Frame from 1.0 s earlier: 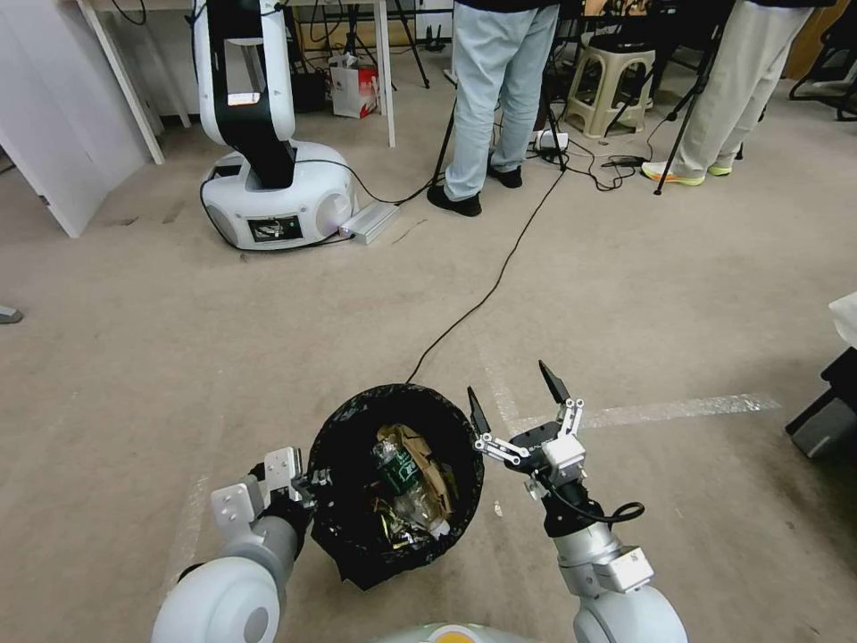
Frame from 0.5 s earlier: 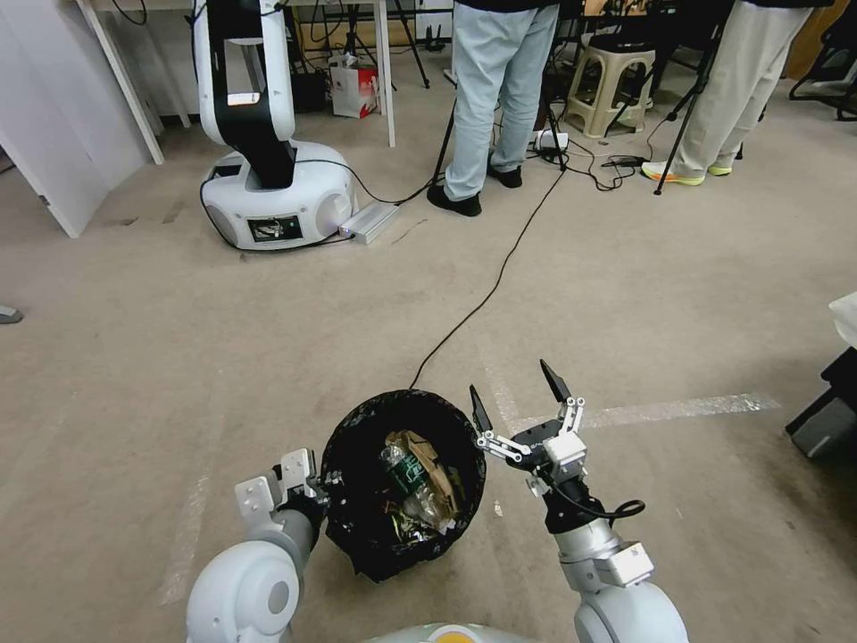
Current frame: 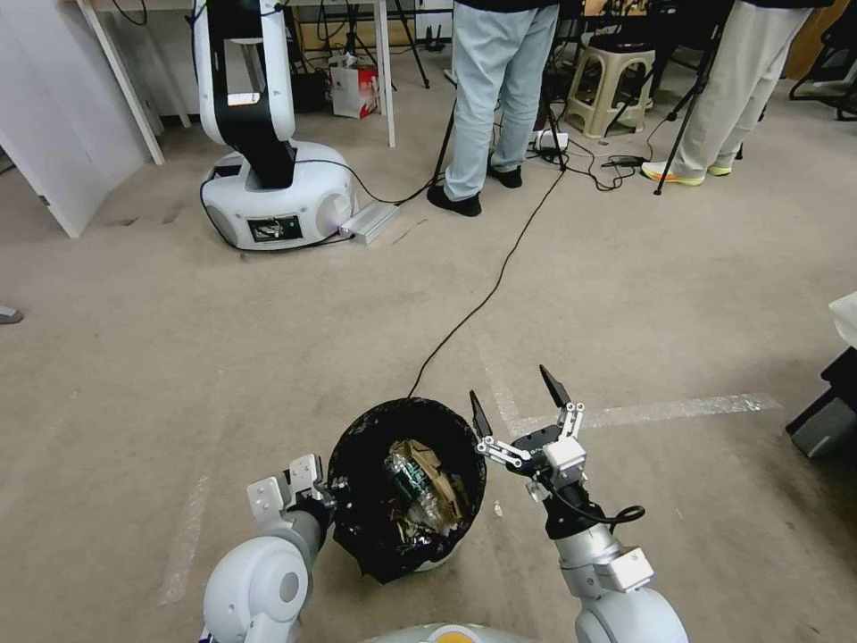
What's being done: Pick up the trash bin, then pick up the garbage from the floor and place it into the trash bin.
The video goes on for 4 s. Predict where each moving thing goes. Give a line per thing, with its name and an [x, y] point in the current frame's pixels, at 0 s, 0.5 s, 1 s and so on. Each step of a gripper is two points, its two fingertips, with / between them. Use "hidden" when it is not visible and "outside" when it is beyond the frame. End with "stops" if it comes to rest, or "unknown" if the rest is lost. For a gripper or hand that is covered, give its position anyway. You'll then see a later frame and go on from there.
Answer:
robot's left gripper: [344, 474]/[345, 473] [327, 472]/[356, 461] [306, 473]/[358, 454] [282, 451]/[338, 434] [245, 413]/[313, 408] [258, 436]/[329, 438] stops
robot's right gripper: [539, 370]/[473, 395] [531, 378]/[465, 405] [524, 385]/[459, 414] [522, 386]/[457, 414] [542, 383]/[476, 398] stops

